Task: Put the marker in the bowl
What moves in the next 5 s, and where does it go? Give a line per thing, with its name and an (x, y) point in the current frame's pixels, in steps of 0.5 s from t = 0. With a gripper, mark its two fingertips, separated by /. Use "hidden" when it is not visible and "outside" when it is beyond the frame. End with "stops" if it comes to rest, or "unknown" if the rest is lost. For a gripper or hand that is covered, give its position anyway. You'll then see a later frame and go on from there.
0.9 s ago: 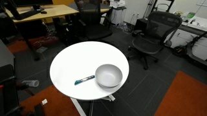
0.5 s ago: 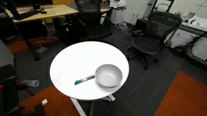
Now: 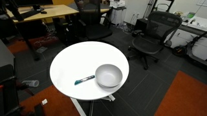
gripper: (14, 25)/(21, 20) (27, 32)/(30, 25) (41, 44)/(43, 36) (52, 59)/(53, 48) (61, 68)/(61, 58) (71, 75)/(69, 64) (77, 78)/(74, 68) (80, 80)/(77, 70) (83, 82)/(80, 72) (82, 84)/(80, 76) (82, 80)/(81, 78)

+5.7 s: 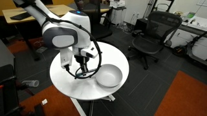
teal marker: (87, 72) (92, 68) (96, 64) (101, 60) (104, 63) (107, 68) (108, 74) (108, 79) stops
gripper: (85, 75)/(84, 73) (86, 68)/(85, 66) (93, 64)/(92, 62) (99, 63)/(98, 61) (102, 66)/(101, 64) (104, 71)/(104, 69) (106, 76)/(104, 71) (107, 74)/(104, 64) (100, 68)/(97, 57) (81, 62)/(80, 50) (66, 56)/(65, 44)

